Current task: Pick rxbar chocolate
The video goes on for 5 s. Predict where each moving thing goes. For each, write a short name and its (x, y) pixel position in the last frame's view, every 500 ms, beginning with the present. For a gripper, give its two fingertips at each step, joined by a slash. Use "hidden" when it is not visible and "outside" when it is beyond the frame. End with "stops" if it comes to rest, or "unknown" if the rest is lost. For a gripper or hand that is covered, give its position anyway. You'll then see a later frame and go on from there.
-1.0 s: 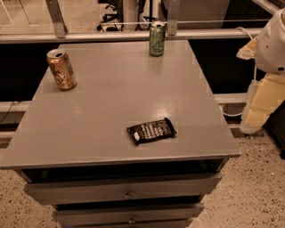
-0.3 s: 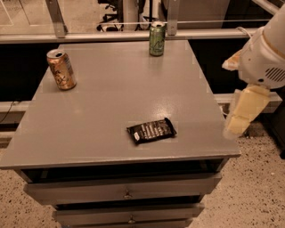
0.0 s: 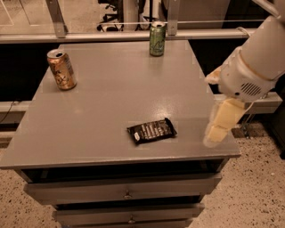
black rxbar chocolate bar: (152, 131) (152, 131) (152, 131) (152, 131) (152, 131) (154, 130) (159, 126) (164, 123) stops
robot gripper: (210, 144)/(206, 80) (186, 150)/(185, 90) (167, 151)/(168, 93) (162, 155)/(167, 98) (158, 150)/(164, 107) (158, 134)/(160, 115) (162, 117)/(161, 114) (169, 96)/(167, 93) (174, 80)/(171, 76) (178, 89)/(176, 79) (177, 107)/(179, 79)

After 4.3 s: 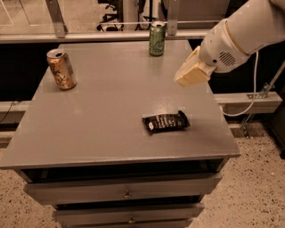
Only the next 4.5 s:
black rxbar chocolate bar: (166, 122) (166, 122) (166, 122) (166, 122) (166, 122) (166, 122) (166, 125) (165, 115) (164, 104) (163, 96)
robot gripper: (178, 83)/(175, 79) (177, 101)/(178, 79) (177, 120)/(181, 79) (176, 135)/(183, 82) (172, 146)/(180, 93) (168, 139)/(174, 105) (167, 132)/(171, 114) (166, 121)/(169, 104) (165, 110)/(167, 93) (164, 102)/(167, 85)

